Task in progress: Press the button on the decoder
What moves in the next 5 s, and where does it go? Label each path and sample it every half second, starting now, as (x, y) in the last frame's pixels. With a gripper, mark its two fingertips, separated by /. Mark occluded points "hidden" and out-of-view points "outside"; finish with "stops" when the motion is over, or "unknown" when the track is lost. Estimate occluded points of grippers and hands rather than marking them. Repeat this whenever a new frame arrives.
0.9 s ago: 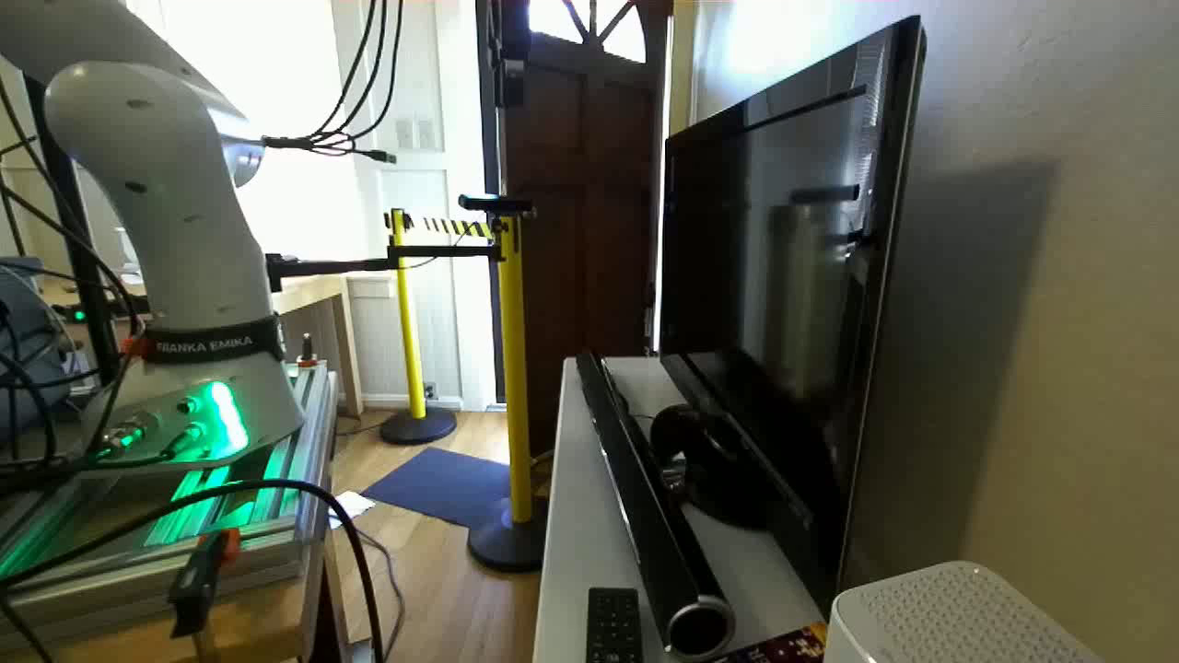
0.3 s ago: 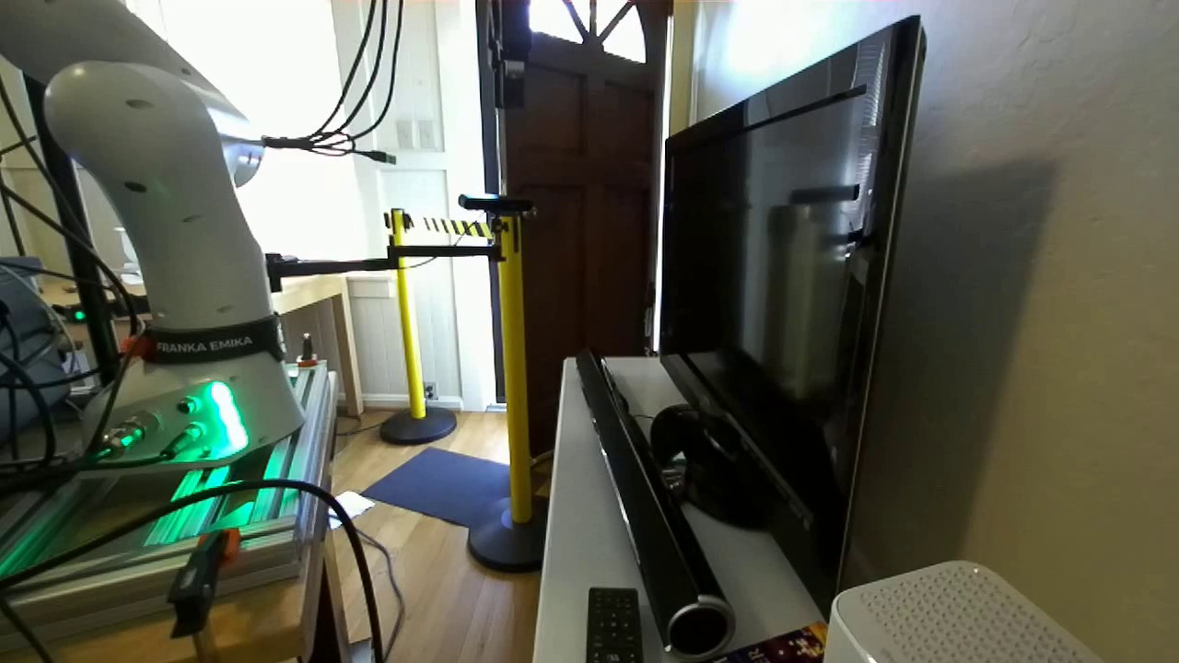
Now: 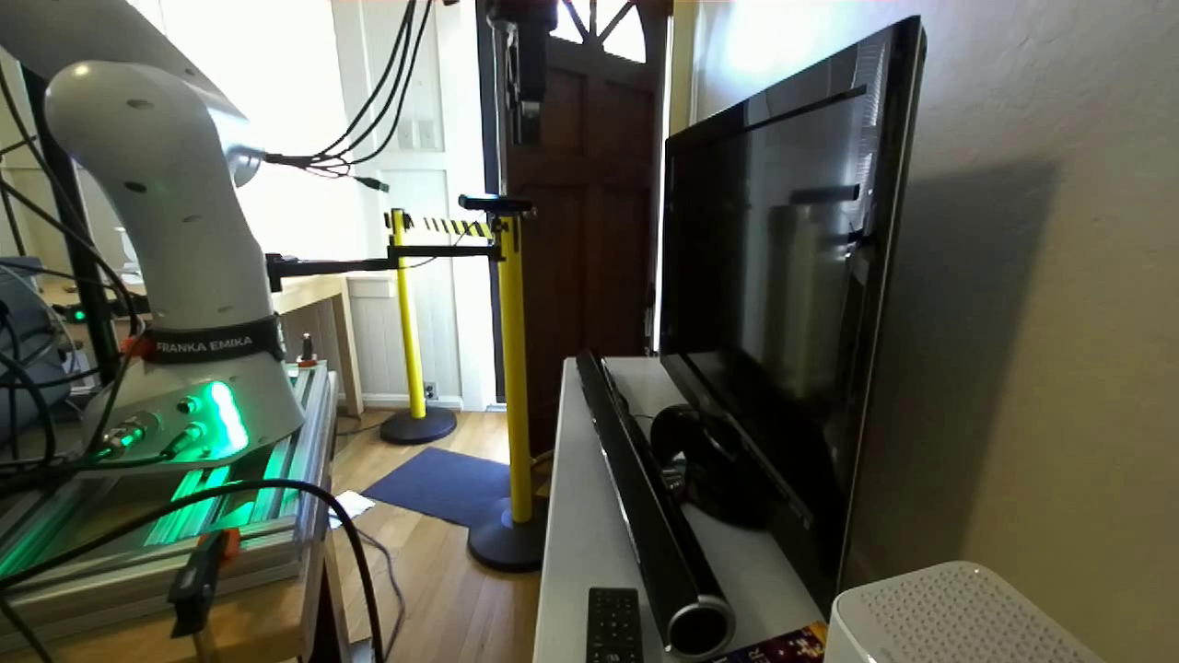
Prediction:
gripper: (528, 141)/(522, 144) (552, 235)/(549, 232) (566, 298)/(566, 297) (571, 326)/(571, 326) (575, 339)/(575, 339) (609, 376)/(609, 376) (631, 399)/(631, 399) (639, 412)/(639, 412) (640, 422)/(640, 422) stops

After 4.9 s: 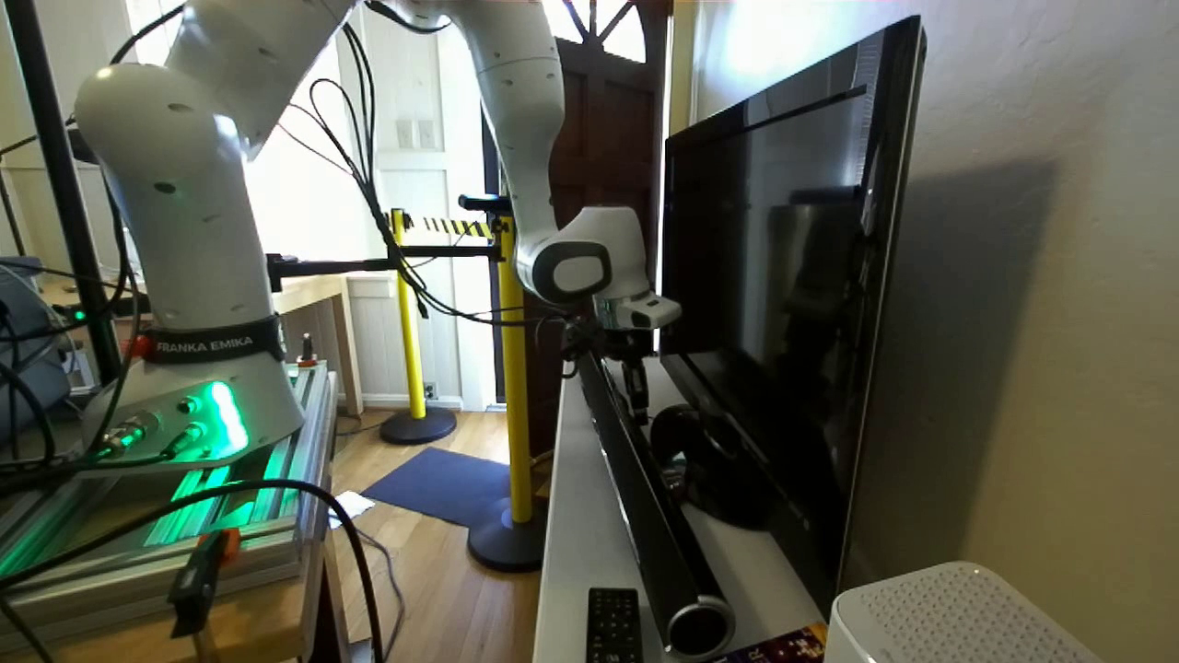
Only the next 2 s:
gripper: (642, 423)/(642, 423) (668, 427)/(668, 427) (669, 393)/(668, 387) (653, 313)/(647, 300) (630, 287)/(624, 275)

